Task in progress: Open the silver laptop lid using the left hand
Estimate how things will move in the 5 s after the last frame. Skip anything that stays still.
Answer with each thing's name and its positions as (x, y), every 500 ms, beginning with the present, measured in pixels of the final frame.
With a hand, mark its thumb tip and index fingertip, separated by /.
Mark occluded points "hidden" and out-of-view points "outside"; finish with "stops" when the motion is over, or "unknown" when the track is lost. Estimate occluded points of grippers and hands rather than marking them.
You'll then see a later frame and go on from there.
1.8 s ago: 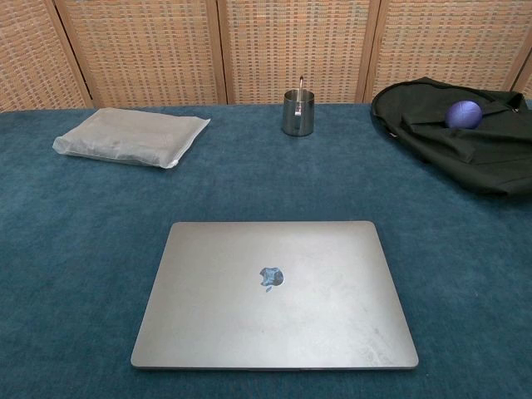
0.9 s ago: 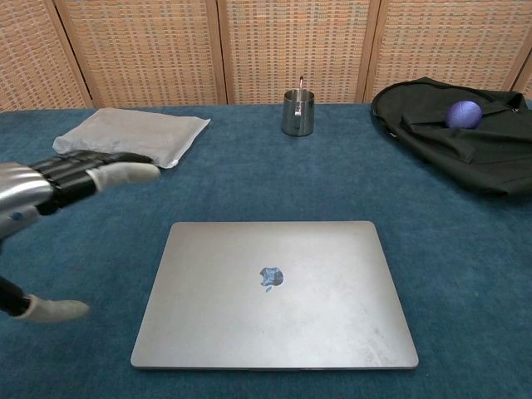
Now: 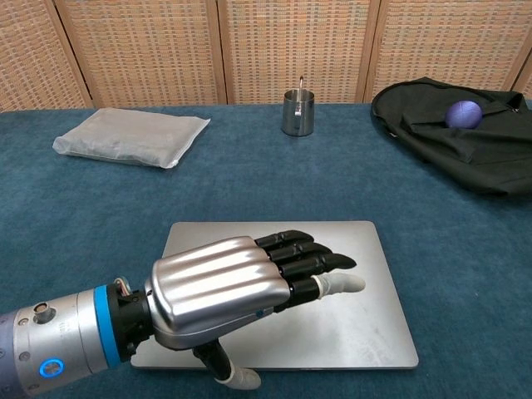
silver laptop: (274, 296) (274, 296) (274, 295) (275, 293) (275, 290) (274, 285) (275, 275) (276, 252) (276, 227) (275, 222) (271, 220)
left robot hand: (259, 382)/(364, 284) (272, 384)/(372, 293) (276, 381)/(372, 292) (279, 376)/(372, 289) (280, 371)/(370, 285) (280, 362)/(366, 279) (283, 343)/(362, 267) (285, 293)/(350, 225) (273, 240)/(321, 170) (253, 226)/(297, 158) (249, 211)/(294, 146)

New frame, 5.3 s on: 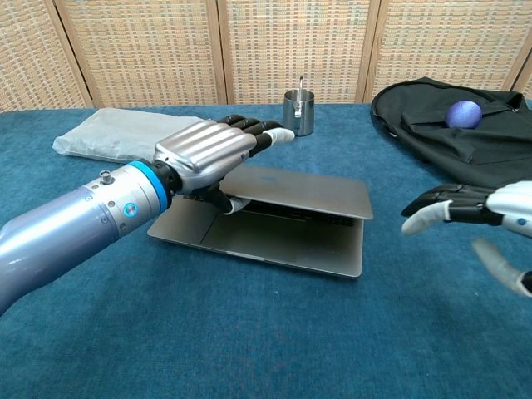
silver laptop: (269, 219) (267, 216) (267, 216) (266, 215) (266, 210) (269, 198) (272, 181) (274, 170) (276, 161) stops
left robot hand: (250, 199)/(293, 136) (249, 189)/(290, 126) (249, 186)/(288, 123) (248, 182)/(285, 118) (249, 167)/(287, 105) (254, 138)/(290, 78) (259, 110)/(289, 53) (265, 88)/(293, 32) (262, 58)/(285, 4) (242, 54)/(258, 2) (225, 45)/(237, 0)
right robot hand: (477, 242)/(403, 230) (428, 254)/(360, 255) (391, 251)/(331, 253) (366, 251)/(316, 251) (358, 260)/(314, 261) (352, 268)/(308, 271) (346, 273)/(301, 277) (345, 272)/(300, 278) (349, 268)/(304, 275) (356, 260)/(311, 267) (370, 227)/(318, 231)

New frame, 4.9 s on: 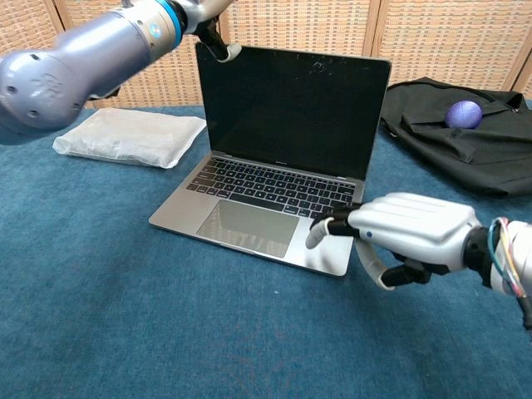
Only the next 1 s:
left robot hand: (240, 47)/(250, 0) (128, 32)/(150, 0) outside
right robot hand: (358, 240)/(308, 246) (444, 143)/(377, 131) outside

